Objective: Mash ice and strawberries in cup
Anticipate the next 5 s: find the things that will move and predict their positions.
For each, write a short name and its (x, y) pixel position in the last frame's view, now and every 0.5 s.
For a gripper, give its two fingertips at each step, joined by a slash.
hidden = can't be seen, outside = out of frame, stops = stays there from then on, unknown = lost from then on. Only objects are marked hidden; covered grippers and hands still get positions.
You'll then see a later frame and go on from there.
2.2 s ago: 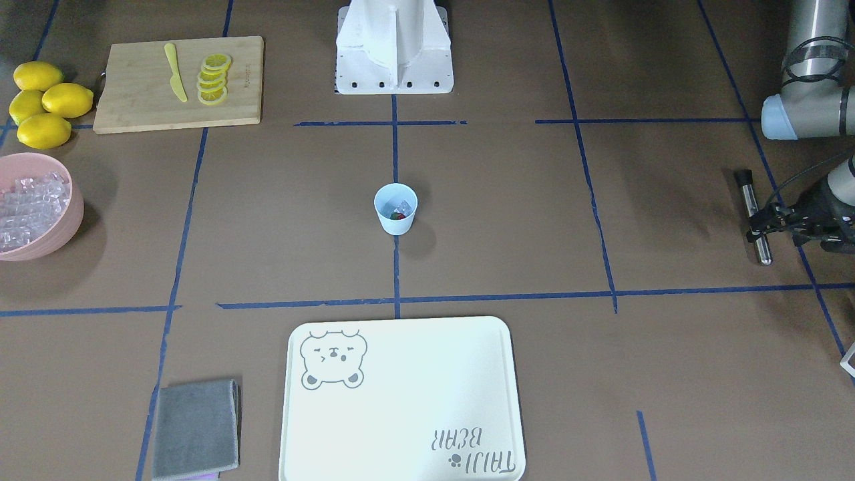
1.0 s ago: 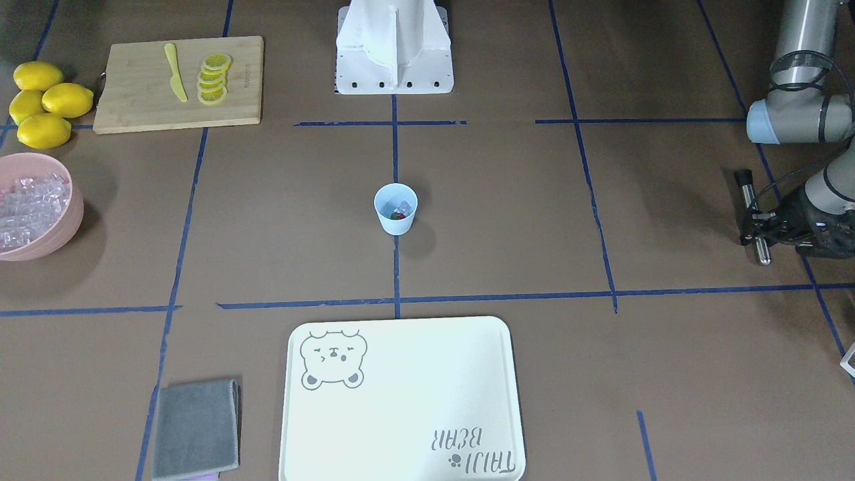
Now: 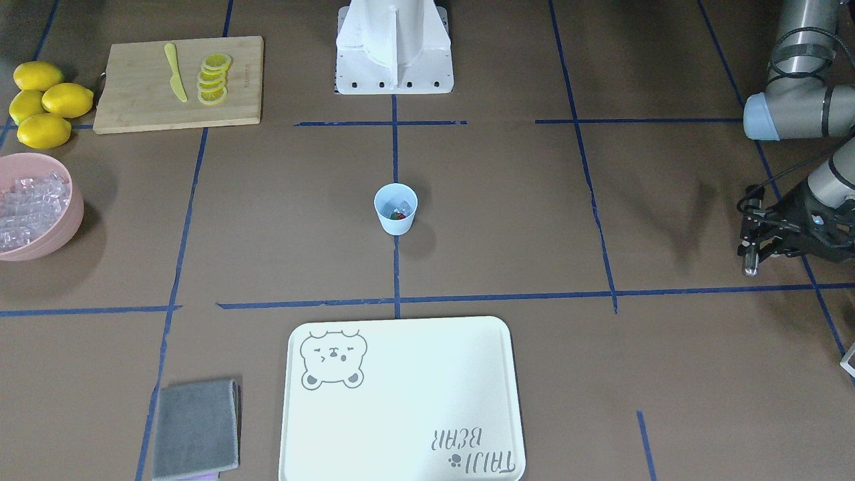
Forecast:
metal muddler with black tip: (752, 230) (720, 246) (621, 229) (537, 200) (460, 168) (399, 149) (394, 168) (394, 174) (393, 180) stops
robot's left gripper: (754, 259)/(739, 253) (724, 276)/(708, 264) (613, 252)/(599, 237) (504, 217)/(495, 202) (427, 160)/(419, 145) (395, 141)/(388, 125) (393, 161)/(385, 146) (391, 167)/(383, 152) (391, 174)/(383, 160) (389, 173)/(382, 159) (383, 173)/(374, 158)

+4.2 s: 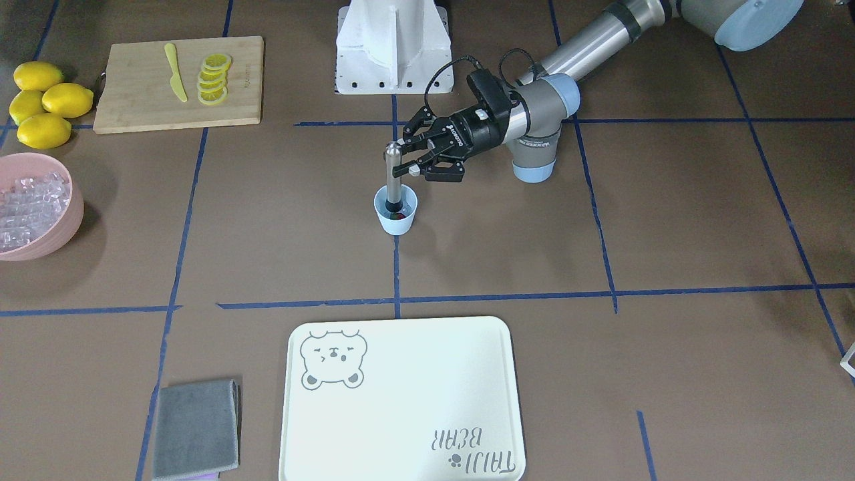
metal muddler with black tip: (393, 183) (391, 182) (390, 180) (389, 179) (461, 190) (539, 203) (617, 213) (686, 201) (756, 190) (798, 183) (777, 186)
robot's left gripper: (391, 174)/(383, 160) (390, 174)/(382, 160) (377, 171)/(367, 157) (375, 182)/(364, 169) (410, 205)/(398, 193) (492, 215)/(479, 204) (632, 237)/(615, 228) (788, 236)/(770, 232) (822, 212)/(806, 213) (812, 212)/(798, 214) (779, 214)/(765, 215)

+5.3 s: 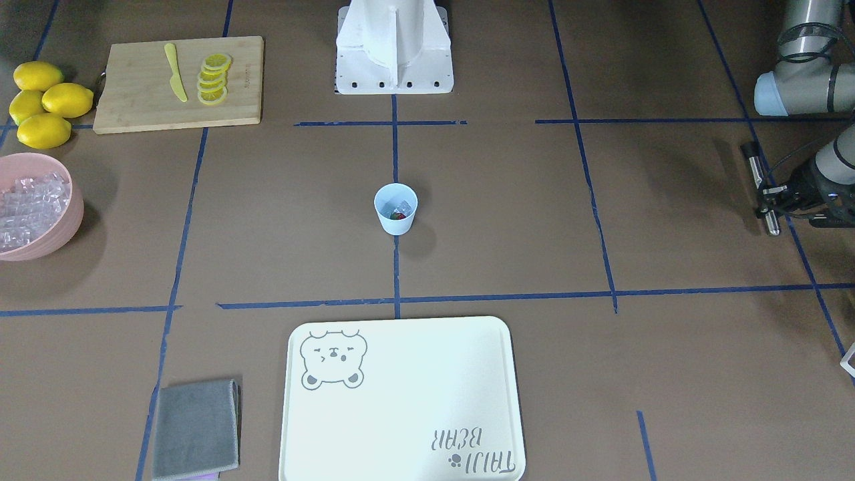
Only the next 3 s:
robot's left gripper: (771, 215)/(757, 215) (779, 215)/(748, 214) (807, 209)/(762, 206) outside outside stops

